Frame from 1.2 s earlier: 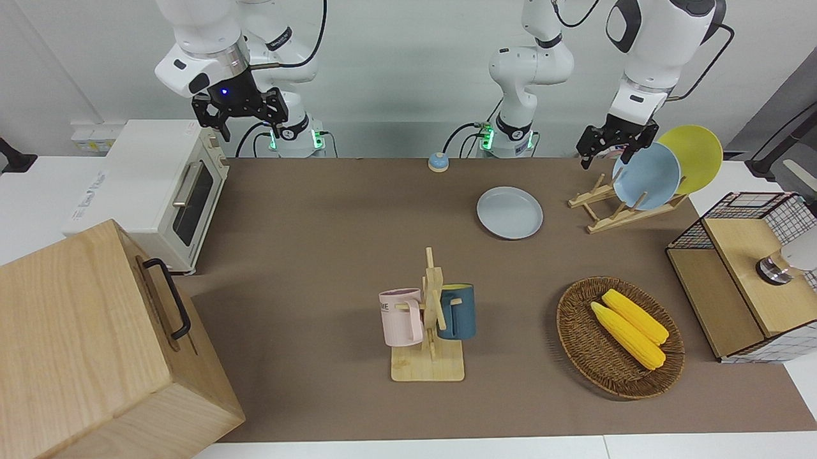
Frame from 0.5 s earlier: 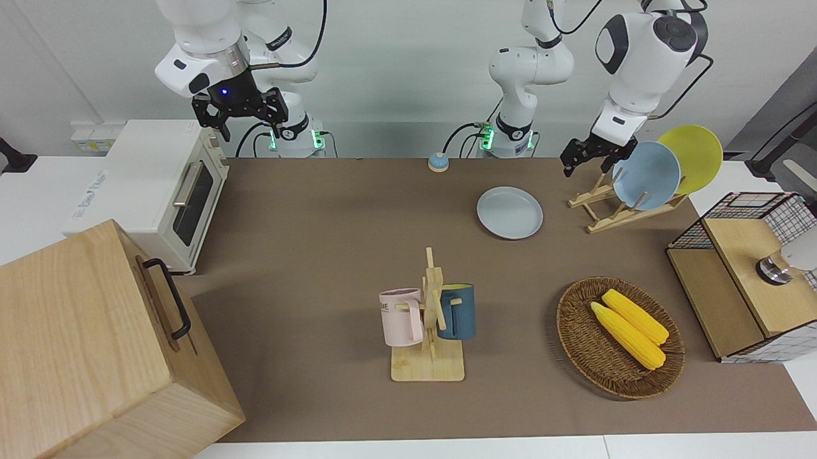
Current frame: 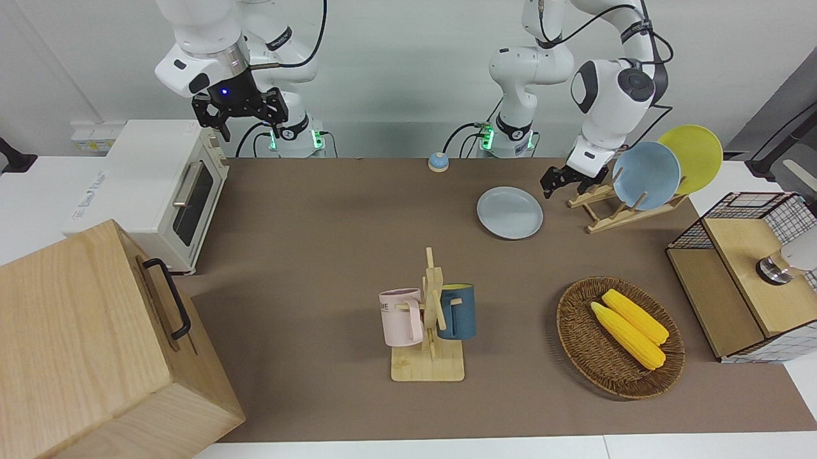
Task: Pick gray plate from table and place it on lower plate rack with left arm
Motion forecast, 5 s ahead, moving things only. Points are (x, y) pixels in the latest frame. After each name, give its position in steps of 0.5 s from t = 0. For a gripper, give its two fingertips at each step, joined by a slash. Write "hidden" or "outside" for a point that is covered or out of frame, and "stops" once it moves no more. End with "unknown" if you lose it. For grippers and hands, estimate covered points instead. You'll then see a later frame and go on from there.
gray plate: (509, 212) (509, 212) (509, 212) (514, 210) (537, 203) (560, 196) (586, 188) (619, 176) (615, 183) (609, 190) (608, 191)
robot's left gripper: (548, 196)/(579, 192) (536, 204)/(564, 200) (530, 211)/(556, 207) (536, 213)/(540, 212) (545, 214)/(546, 214) (579, 197)/(579, 196) (621, 162)/(622, 162) (650, 149)/(651, 148) (638, 160)/(639, 159) (632, 166)/(633, 165) (618, 174)/(636, 162)

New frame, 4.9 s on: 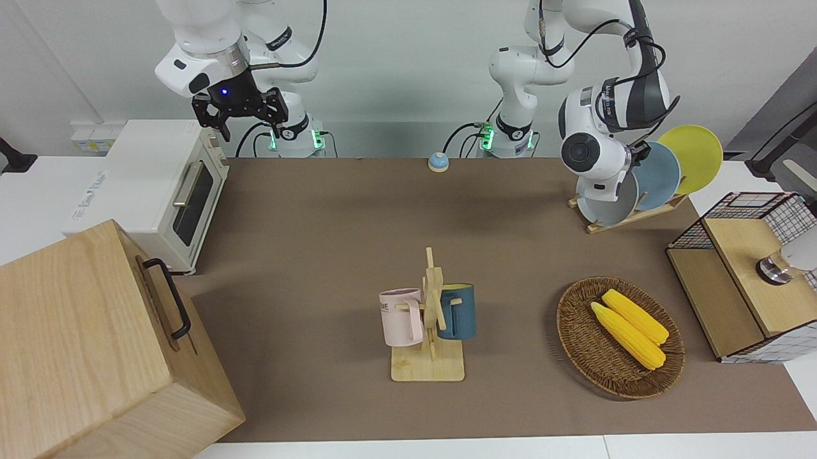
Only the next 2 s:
robot's left gripper: (625, 170)/(637, 162) (597, 184)/(629, 163) (572, 176)/(605, 157) (575, 150)/(614, 142) (577, 139)/(616, 134)

